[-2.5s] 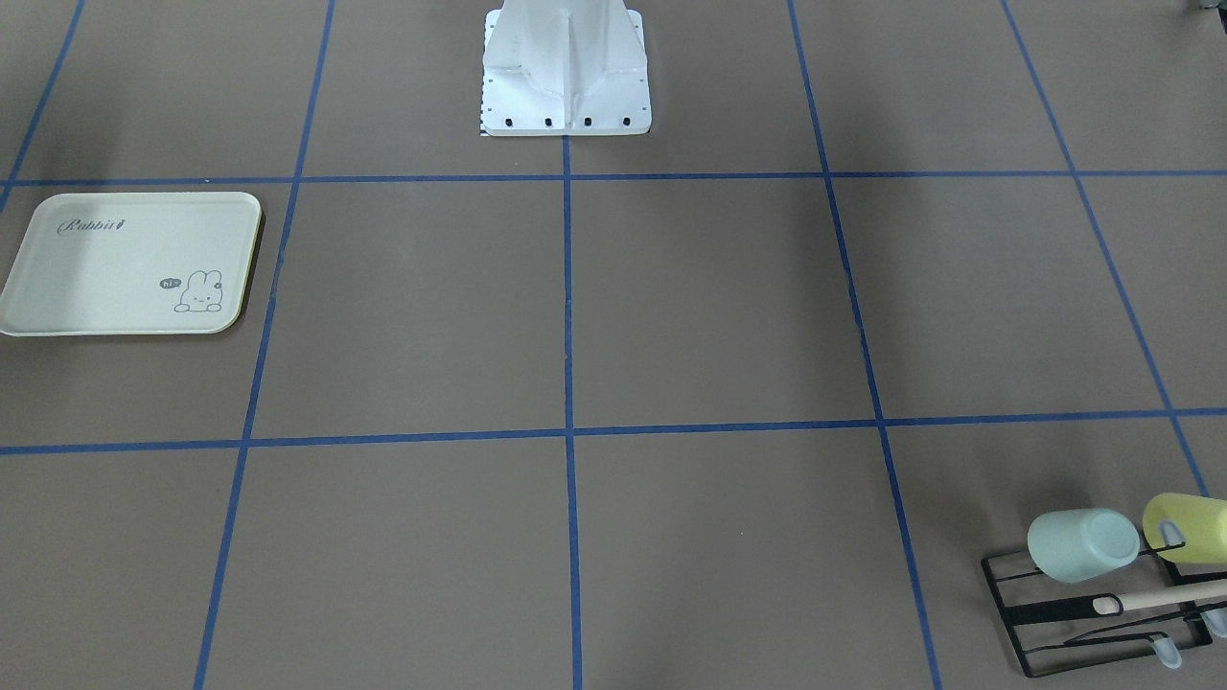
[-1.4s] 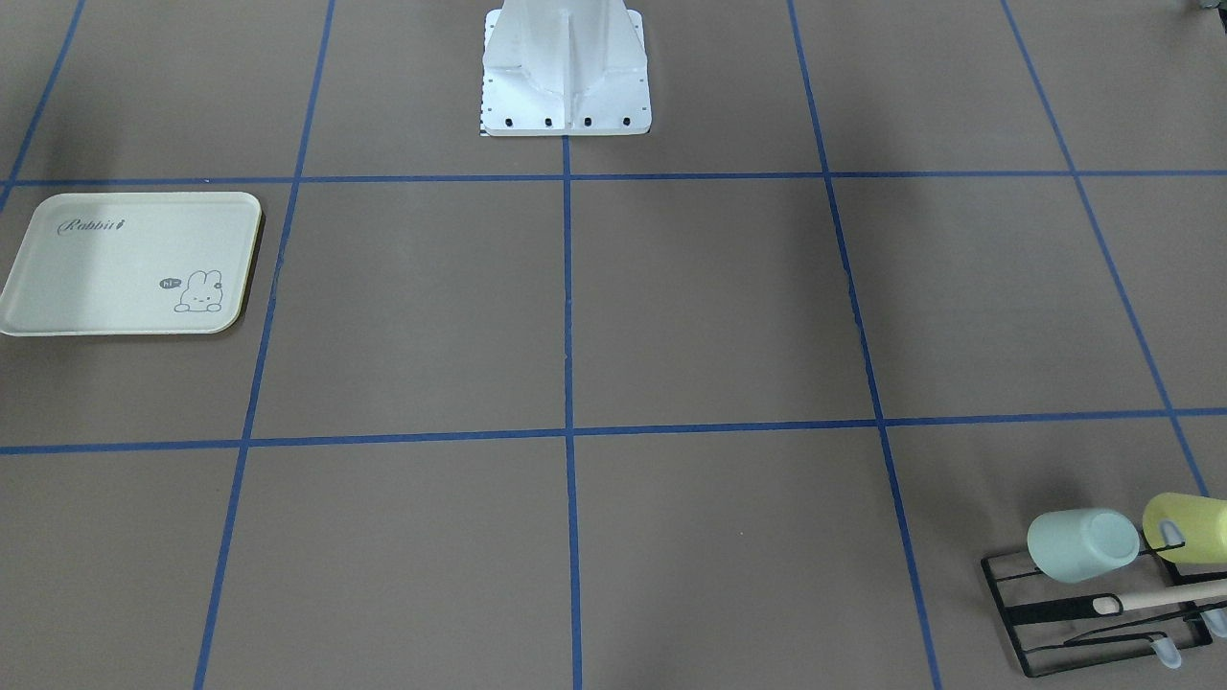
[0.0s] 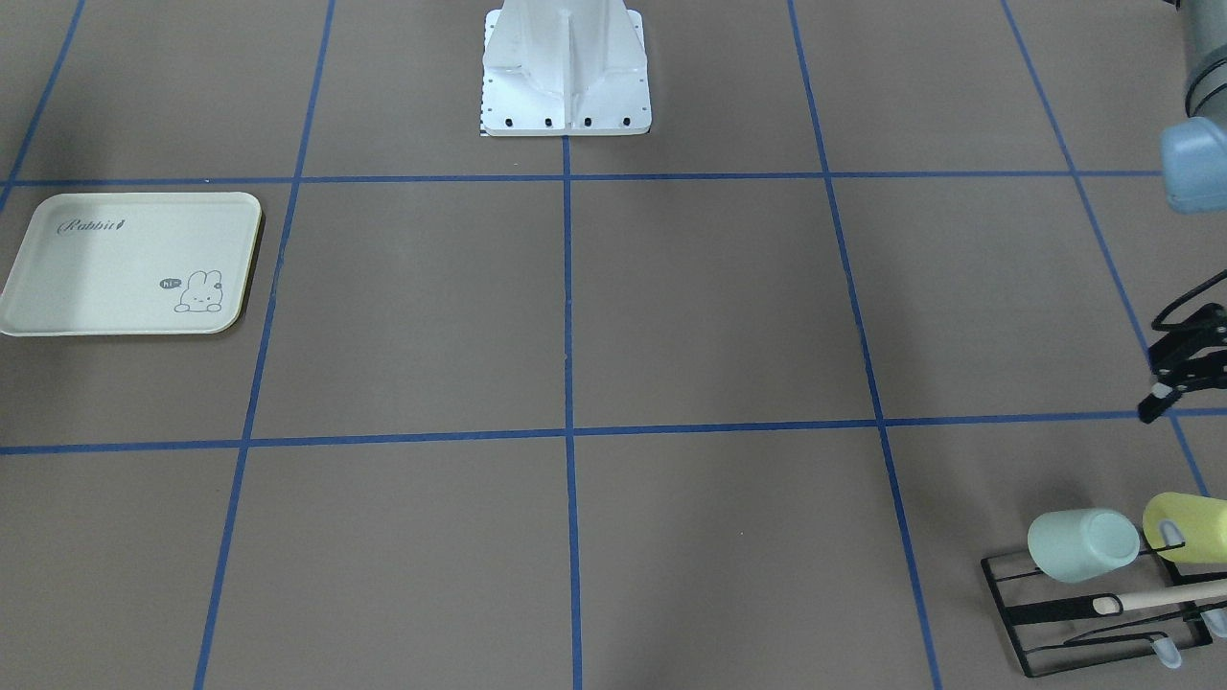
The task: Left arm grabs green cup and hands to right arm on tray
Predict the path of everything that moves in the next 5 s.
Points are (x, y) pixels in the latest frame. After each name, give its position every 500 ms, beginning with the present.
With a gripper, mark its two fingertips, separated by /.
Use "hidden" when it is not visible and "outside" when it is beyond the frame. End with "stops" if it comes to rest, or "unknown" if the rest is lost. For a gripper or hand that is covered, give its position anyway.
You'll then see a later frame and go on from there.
robot's left gripper: outside/(1177, 433) outside/(1121, 498) outside/(1121, 559) (1204, 589)/(1103, 553) (1191, 577)/(1094, 542) (1167, 567)/(1075, 535) (1157, 559)/(1068, 527) (1152, 558)/(1068, 529) (1155, 561)/(1070, 530) (1163, 562)/(1076, 533) (1162, 563)/(1079, 535)

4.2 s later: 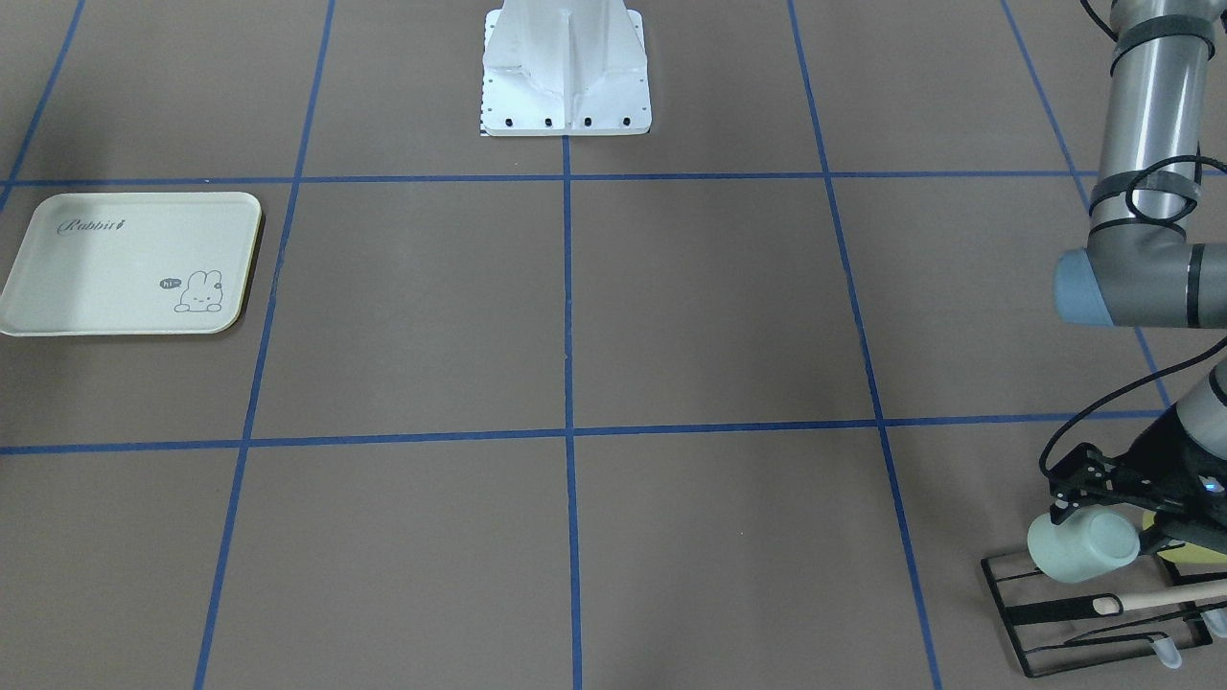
pale green cup: (1083, 544) (1086, 546) (1088, 547) (1101, 550) (1122, 534) (1139, 495) (1132, 443) (1053, 356) (970, 269) (827, 189) (706, 107)
robot's left gripper: (1160, 562)/(1074, 532) (1164, 562)/(1078, 534) (1153, 562)/(1086, 540) (1172, 567)/(1108, 546) (1203, 562)/(1137, 538) outside/(1182, 492) outside/(1177, 441) (1166, 376)/(1120, 353) (1046, 266)/(1007, 238) (876, 194)/(841, 159) (748, 100)/(722, 49)

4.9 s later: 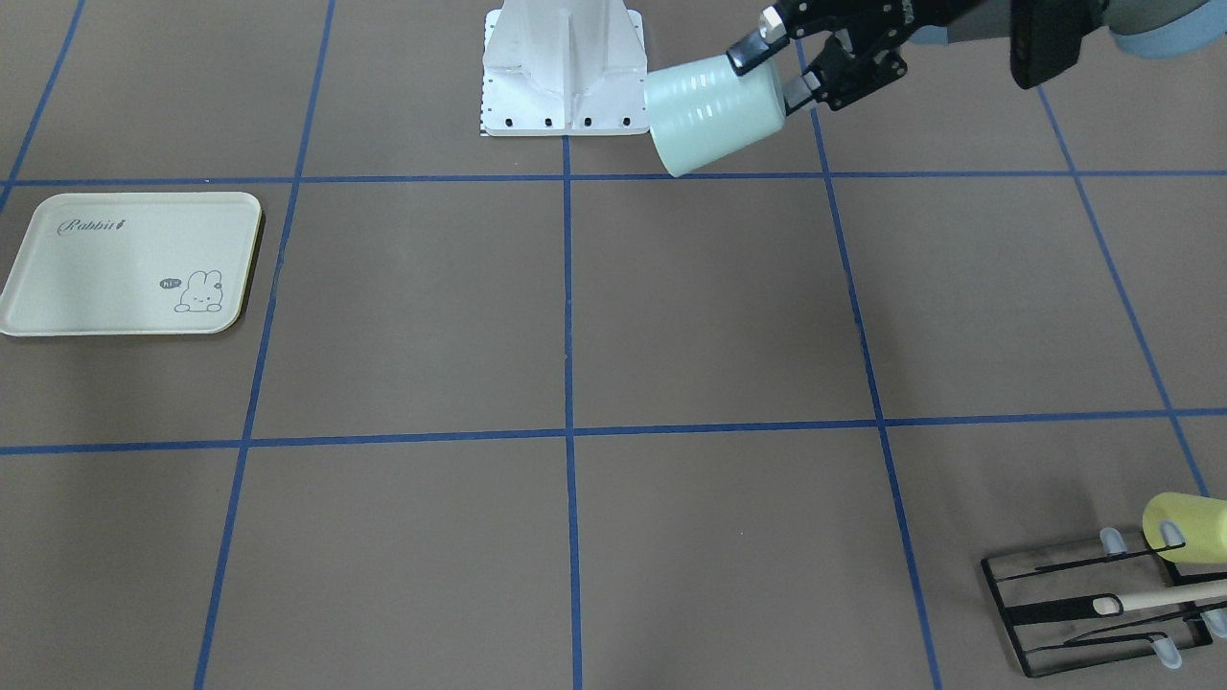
pale green cup: (713, 113) (664, 75) (615, 38) (566, 0) (564, 0) (564, 0) (564, 0) hidden hidden hidden hidden
robot's left gripper: (770, 118)/(743, 70) (678, 25)/outside outside outside outside outside outside outside outside outside outside
robot's right gripper: outside outside/(45, 104) outside/(203, 47) outside/(339, 2) outside outside outside outside outside outside outside

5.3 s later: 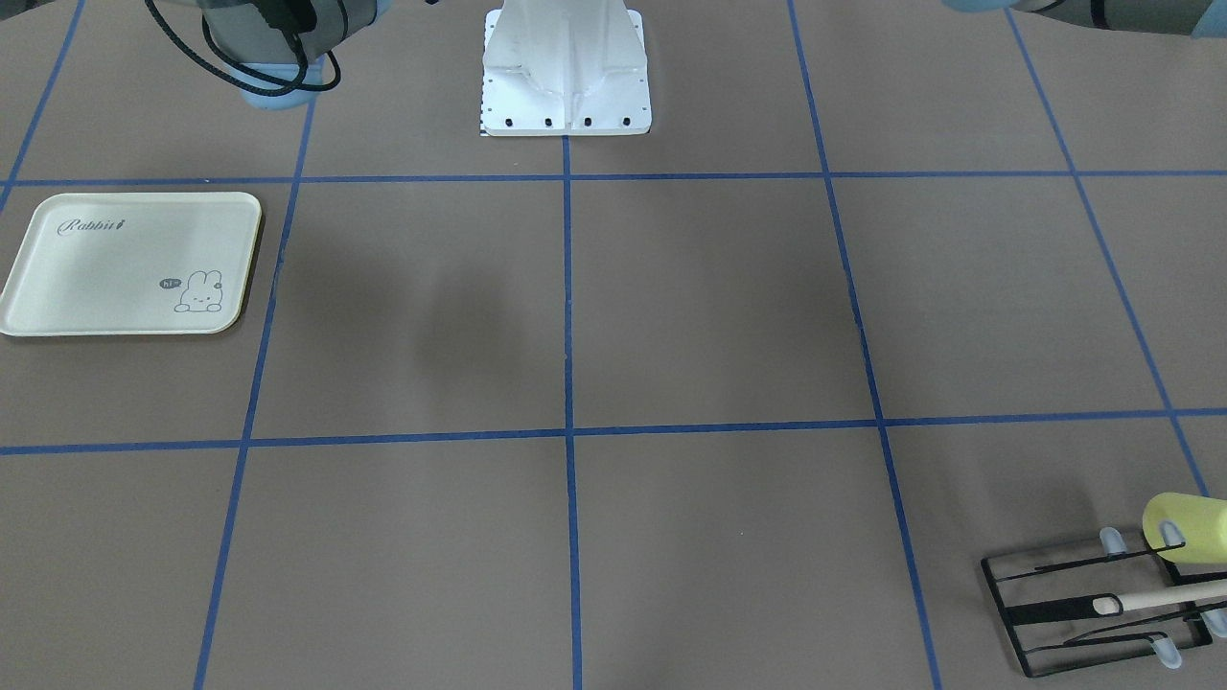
pale green cup: hidden hidden hidden (517, 62) (448, 181) (311, 228) (173, 276) (53, 310) (23, 271) (30, 247) (80, 246)
robot's left gripper: outside outside outside (667, 10)/outside (719, 94)/(665, 13) (816, 192)/(746, 137) (1017, 269)/(933, 234) (1186, 270)/(1094, 243) outside/(1196, 246) outside/(1221, 235) outside/(1210, 223)
robot's right gripper: outside outside outside (512, 24)/(512, 29) (456, 172)/(454, 176) (331, 281)/(328, 283) (172, 317)/(168, 318) (78, 306)/(73, 307) (29, 259)/(25, 260) (40, 233)/(36, 234) (105, 244)/(102, 245)

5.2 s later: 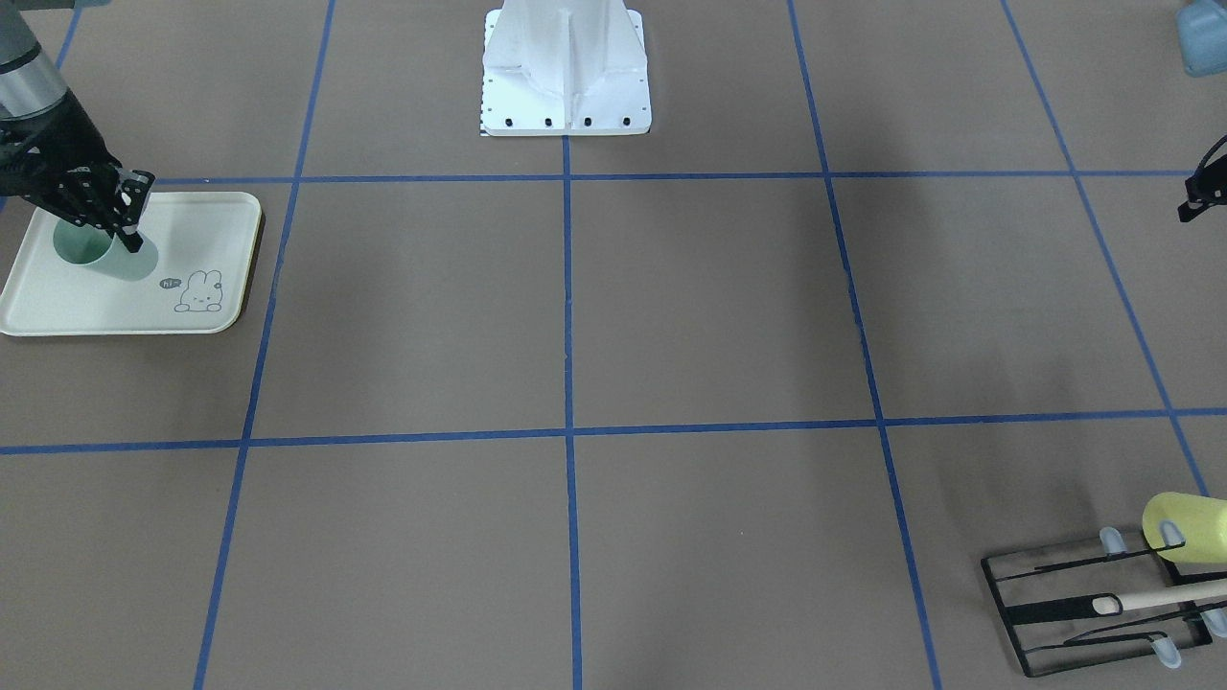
pale green cup: (105, 249) (119, 247) (133, 245) (144, 243) stops
robot's left gripper: outside/(1209, 223) outside/(1208, 224) outside/(1207, 224) outside/(1207, 223) outside/(1207, 224) outside/(1206, 225) outside/(1215, 220) outside outside outside outside
robot's right gripper: (136, 248)/(132, 248) (166, 247)/(163, 246) (173, 251)/(170, 250) (192, 252)/(168, 249) (194, 241)/(122, 235) (109, 256)/(27, 260) outside outside outside outside outside

